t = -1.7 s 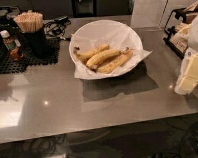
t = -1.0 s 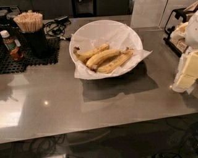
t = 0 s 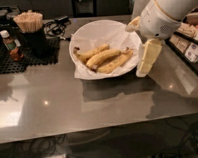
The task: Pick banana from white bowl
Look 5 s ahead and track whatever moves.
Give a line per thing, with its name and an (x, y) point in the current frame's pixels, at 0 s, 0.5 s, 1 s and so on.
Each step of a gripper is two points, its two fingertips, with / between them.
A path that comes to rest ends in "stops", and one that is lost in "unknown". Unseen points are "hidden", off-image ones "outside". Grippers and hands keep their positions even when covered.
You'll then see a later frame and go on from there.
robot gripper: (141, 75)/(126, 30) (131, 71)/(116, 32) (122, 68)/(109, 34) (114, 68)/(103, 39) (111, 67)/(100, 38) (109, 64)/(99, 35) (107, 61)/(99, 32) (111, 66)/(103, 37) (109, 64)/(103, 43) (105, 59)/(102, 49) (105, 57)/(103, 50)

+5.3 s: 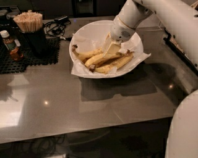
yellow banana: (102, 58) (101, 57) (101, 57) (101, 57) (102, 57) (103, 56) (103, 56) (103, 56) (107, 55) (113, 52) (118, 45)
robot gripper: (105, 57)/(103, 50) (107, 62)/(103, 49) (108, 66)/(103, 45) (108, 65)/(104, 45) (107, 62)/(105, 48) (107, 60)/(105, 50) (107, 60)/(106, 51) (108, 60)/(106, 51) (112, 59)/(111, 50) (118, 56)/(118, 46) (125, 50)/(126, 37)

